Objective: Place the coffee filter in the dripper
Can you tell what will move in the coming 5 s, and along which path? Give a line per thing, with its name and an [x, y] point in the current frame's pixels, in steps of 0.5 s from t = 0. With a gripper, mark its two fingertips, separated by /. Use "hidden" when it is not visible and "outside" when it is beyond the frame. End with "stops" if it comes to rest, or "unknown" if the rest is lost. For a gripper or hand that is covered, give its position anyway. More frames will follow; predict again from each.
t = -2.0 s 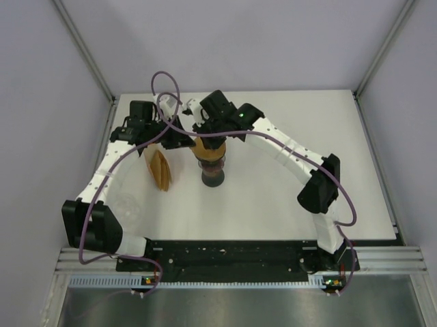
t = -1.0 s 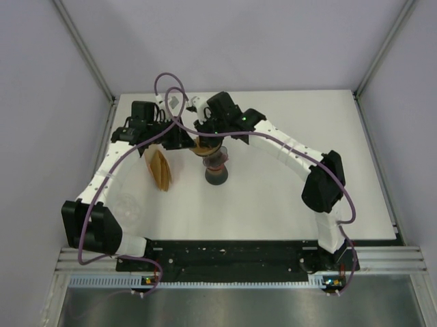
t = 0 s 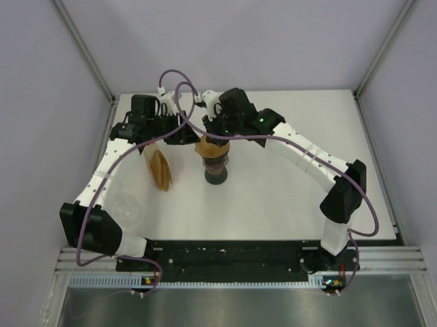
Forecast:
dark dripper on stand: [215, 161] [215, 161] [215, 161] [215, 161] [236, 158] [278, 155] [285, 157] stops
brown paper coffee filter: [212, 144] [212, 144] [212, 144] [212, 144] [235, 140] [280, 137] [288, 138] [288, 138] [288, 138] [288, 138] hidden
glass carafe with brown band: hidden [149, 119] [149, 119] [149, 119] [149, 119] [149, 119] [149, 119] [149, 119] [154, 118] [173, 125] [202, 165]
robot's left gripper: [192, 139]/[200, 139] [152, 124]/[164, 120] [127, 129]/[140, 122] [126, 131]/[140, 125] [126, 130]/[140, 125] [122, 128]/[137, 123] [124, 104]/[140, 102] [129, 111]/[141, 110] [142, 116]/[144, 116] [171, 104]/[172, 104] [202, 161]/[203, 162]
robot's right gripper: [206, 141]/[207, 140] [188, 176]/[189, 170] [195, 189]/[195, 185] [201, 181]/[200, 178] [221, 169]/[221, 166] [261, 161]/[262, 158] [257, 161]/[262, 150] [243, 159]/[249, 147] [243, 154]/[250, 142] [240, 143]/[251, 131] [253, 132]/[268, 121]

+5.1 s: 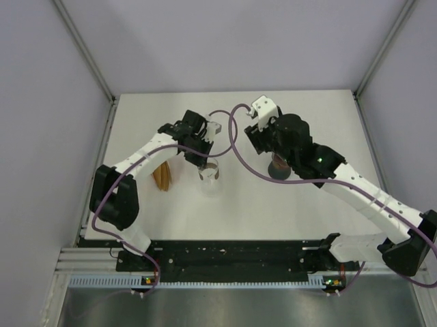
clear dripper: [126, 208] [126, 208] [126, 208] [126, 208] [126, 208] [126, 208] [126, 208] [126, 208] [123, 206] [113, 188] [158, 161]
robot's left gripper: [204, 166]/[205, 166] [203, 165]/[208, 169] [195, 139]/[206, 148] [155, 146]/[163, 149] [156, 163]/[163, 166] [154, 166]/[161, 169] [154, 164]/[163, 168] [98, 191]/[122, 193] [111, 208]/[118, 208] [99, 192]/[100, 192] [141, 140]/[141, 140]
robot's right gripper: [252, 134]/[267, 123] [248, 137]/[262, 125] [244, 139]/[258, 127] [244, 142]/[258, 130] [244, 142]/[258, 130] [244, 143]/[257, 130] [243, 143]/[257, 131] [238, 148]/[251, 135] stops

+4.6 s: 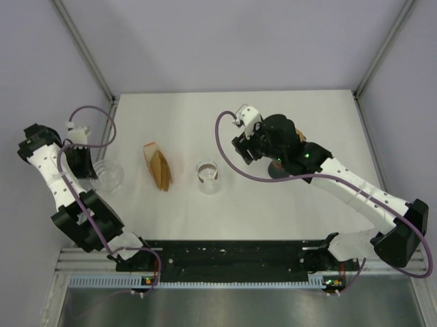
clear dripper: [106, 176] [177, 156] [206, 151] [204, 156] [204, 156] [201, 159] [202, 163] [204, 161] stops
robot's left gripper: [96, 177]/[96, 177] [165, 131]/[165, 132] [200, 147]/[200, 148] [196, 149]/[196, 150] [195, 151]/[195, 151] [174, 134]/[190, 144] [151, 137]/[169, 144] [149, 143]/[167, 149] [149, 148]/[166, 153] [150, 155]/[160, 158] [156, 157]/[162, 159]
robot's right gripper: [237, 148]/[249, 135] [237, 147]/[250, 134] [247, 144]/[262, 131] [222, 144]/[232, 137] [211, 149]/[213, 148] [209, 151]/[210, 150] [211, 156]/[212, 156] [211, 153]/[212, 152] [212, 152]/[216, 151] [209, 150]/[219, 145] [216, 140]/[227, 135]

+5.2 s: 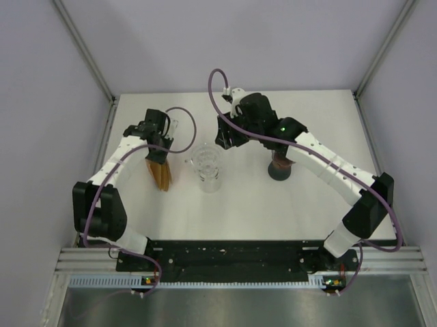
brown paper coffee filter: [158, 170] [158, 170] [158, 170] [156, 170] [155, 171] [154, 172] [152, 171] [152, 171] [146, 167] [140, 152] [145, 130]
robot's left gripper: [156, 161]/[161, 163] [156, 163]/[163, 166] [154, 165]/[160, 167] [150, 165]/[157, 168] [148, 168]/[157, 171] [148, 171]/[156, 173] [147, 170]/[153, 172] [151, 171]/[154, 172] [149, 169]/[149, 169] [136, 155]/[136, 155] [140, 134]/[140, 134]
robot's right gripper: [217, 140]/[228, 135] [217, 140]/[228, 135] [217, 143]/[227, 137] [216, 143]/[227, 137] [216, 144]/[226, 138] [216, 144]/[226, 138] [216, 144]/[226, 138] [216, 145]/[226, 138] [216, 145]/[227, 138] [216, 143]/[227, 137] [157, 142]/[170, 130]

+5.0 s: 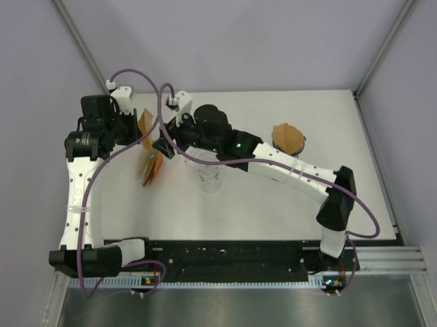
brown paper coffee filter: [145, 128] [150, 127] [154, 131] [161, 131] [186, 129] [208, 141] [204, 149] [204, 151] [203, 153] stops
robot's left gripper: [141, 134]/[141, 134] [149, 135]/[149, 135] [150, 137]/[150, 137] [144, 136]/[144, 136] [145, 129]/[163, 133] [151, 125]/[167, 129] [164, 136]/[179, 139] [170, 140]/[185, 142] [168, 140]/[184, 142] [172, 143]/[184, 143] [177, 150]/[186, 148]
robot's right gripper: [153, 144]/[166, 132] [151, 138]/[161, 131] [160, 129]/[161, 128] [177, 120]/[177, 119] [193, 122]/[194, 122] [215, 134]/[216, 134] [210, 146]/[211, 146] [209, 149]/[213, 146] [206, 137]/[212, 132] [202, 153]/[202, 152] [200, 161]/[200, 161]

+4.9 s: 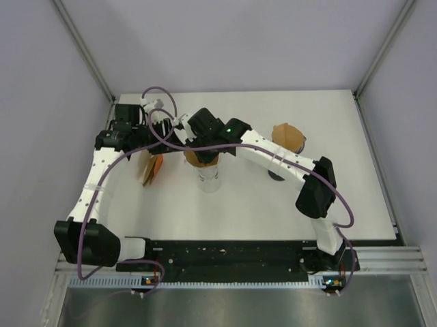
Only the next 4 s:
robot's left gripper: [176, 150]/[186, 148] [178, 153]/[186, 150] [180, 152]/[185, 151] [182, 151]/[186, 150] [180, 150]/[188, 150] [174, 145]/[187, 145] [147, 127]/[166, 126] [114, 143]/[134, 136] [115, 150]/[136, 143]
robot's right gripper: [200, 161]/[201, 160] [199, 164]/[200, 164] [198, 164]/[198, 163] [198, 155]/[198, 155] [203, 138]/[203, 138] [230, 117]/[250, 106] [308, 101]/[336, 101] [329, 136]/[355, 143] [331, 143]/[356, 150]

